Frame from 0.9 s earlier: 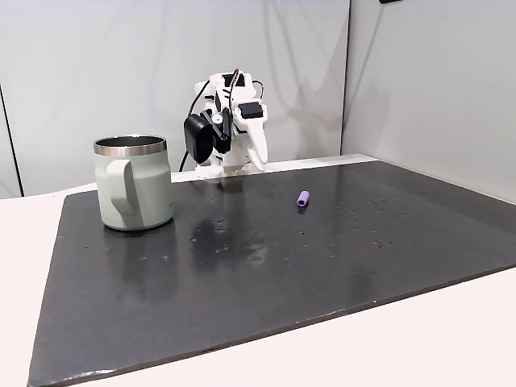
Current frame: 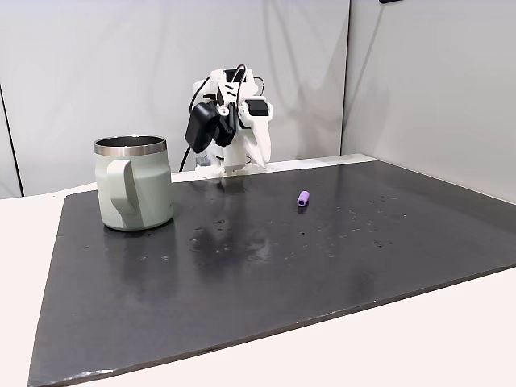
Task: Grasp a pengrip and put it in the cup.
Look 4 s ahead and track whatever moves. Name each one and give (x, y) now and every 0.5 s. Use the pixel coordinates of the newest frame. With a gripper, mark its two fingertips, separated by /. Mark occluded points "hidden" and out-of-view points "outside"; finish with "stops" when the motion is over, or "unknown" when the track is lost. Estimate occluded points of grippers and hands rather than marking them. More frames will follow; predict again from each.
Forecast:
purple pen grip: (303, 198) (303, 198) (303, 198) (303, 198) (304, 198) (296, 170) (241, 153) (186, 136) (131, 119)
white robot gripper: (264, 167)/(268, 162) (273, 153)/(278, 148) (290, 177)/(303, 179) (289, 194)/(314, 201) (298, 200)/(310, 203) (292, 171)/(302, 174) (238, 153)/(244, 156) (184, 136)/(185, 139) (130, 119)/(127, 121)

